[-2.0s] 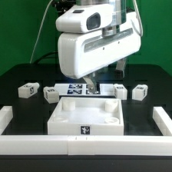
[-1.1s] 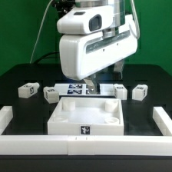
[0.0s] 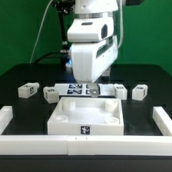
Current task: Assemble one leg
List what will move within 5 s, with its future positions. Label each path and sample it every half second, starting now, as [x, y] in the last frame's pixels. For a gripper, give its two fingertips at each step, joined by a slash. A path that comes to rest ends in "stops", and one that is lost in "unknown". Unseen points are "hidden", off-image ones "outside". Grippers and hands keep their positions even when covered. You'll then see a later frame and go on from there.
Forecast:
white square tabletop: [87, 117] [87, 117] [87, 117] [87, 117] [86, 117] [83, 117] [83, 117] [102, 121] [109, 121] [124, 122] [127, 122]
gripper: [96, 94]/[104, 84] [90, 98]/[94, 88] [91, 99]/[95, 90] [88, 109]/[92, 99] [86, 108]/[89, 100] [87, 105]/[87, 104] [87, 105]/[87, 104] [96, 109]/[96, 108] [99, 109]/[99, 108] [117, 111]/[117, 109] [118, 113]/[116, 108]

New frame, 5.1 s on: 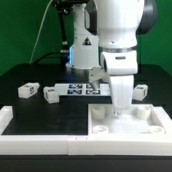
gripper: [118, 115]/[116, 107] [118, 116]/[115, 105] [117, 99]/[118, 90] [115, 91]/[120, 83] [109, 90]/[126, 84] [112, 85]/[135, 84] [122, 84]/[145, 84] [127, 83]/[149, 85] [128, 83]/[149, 85] [124, 80]/[146, 82] [125, 79]/[147, 82]

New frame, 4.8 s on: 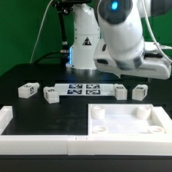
white table leg with tags: [140, 92] [140, 92] [140, 92] [140, 92] [140, 93] [139, 93] [139, 80] [138, 71] [138, 70] [143, 69] [148, 70]
gripper: [125, 79]/[146, 81] [128, 83]/[150, 86] [133, 87]/[154, 90] [131, 87]/[152, 91] [137, 90]/[146, 92] [136, 90]/[146, 92] [137, 81]/[146, 82] [136, 72]/[146, 73] [134, 68]/[145, 69] [138, 64]/[150, 63] [140, 65]/[152, 65]

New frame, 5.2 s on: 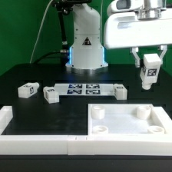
white table leg with tags: [150, 71] [150, 73] [159, 87] [161, 90] [159, 97] [158, 105] [160, 109] [159, 113] stops
gripper: [144, 67]/[156, 66] [143, 68]/[156, 67] [151, 81]/[164, 79] [153, 82]/[167, 81] [150, 91]/[163, 90] [151, 101]/[164, 100] [150, 104]/[164, 103] [149, 108]/[163, 107] [144, 109]/[167, 107] [141, 110]/[170, 107] [142, 103]/outside

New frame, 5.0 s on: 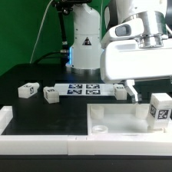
white table leg with tags: [160, 113] [160, 113] [160, 113] [159, 113] [155, 113] [155, 113] [158, 114] [158, 114] [159, 115] stops
gripper: [142, 103]/outside [139, 106]/[169, 102] [140, 103]/[170, 97] [140, 113]/[170, 107] [150, 113]/[165, 110] [150, 113]/[165, 110] [150, 112]/[166, 114] [149, 108]/[161, 115] [150, 106]/[161, 116] [148, 105]/outside [145, 109]/outside

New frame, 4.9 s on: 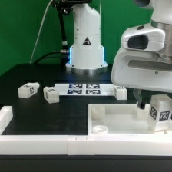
white table leg with tags: [160, 114] [159, 114] [159, 114] [159, 114] [158, 115] [157, 115] [158, 114] [159, 115] [159, 115] [156, 115] [155, 115]
gripper: [146, 109]/outside [143, 111]/outside [153, 112]/[168, 112] [150, 110]/[165, 115] [151, 108]/[160, 115] [150, 105]/[162, 118] [148, 104]/outside [149, 108]/outside [141, 111]/outside [149, 110]/[165, 109] [149, 110]/[164, 112]

